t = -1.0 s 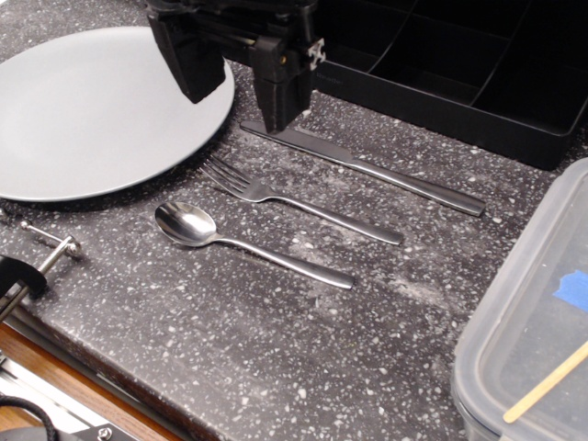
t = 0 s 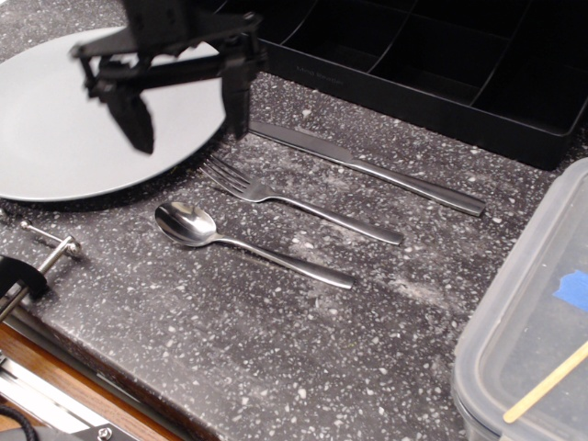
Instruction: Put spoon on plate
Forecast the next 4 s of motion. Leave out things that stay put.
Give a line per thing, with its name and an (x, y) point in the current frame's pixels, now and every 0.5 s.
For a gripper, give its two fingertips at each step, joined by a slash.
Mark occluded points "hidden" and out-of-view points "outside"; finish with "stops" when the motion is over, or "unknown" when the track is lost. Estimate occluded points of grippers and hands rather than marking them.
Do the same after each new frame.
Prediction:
metal spoon: (250, 245) (250, 245) (250, 245) (250, 246) (248, 251) (251, 221) (239, 117) (204, 93) (129, 93)
black robot gripper: (149, 153)/(240, 139) (171, 214)/(249, 180) (200, 240)/(267, 206) (210, 260)/(272, 226) (211, 281)/(259, 252) (228, 231)/(256, 216) (225, 117)/(241, 110) (190, 97)/(202, 91) (119, 100)/(131, 93)

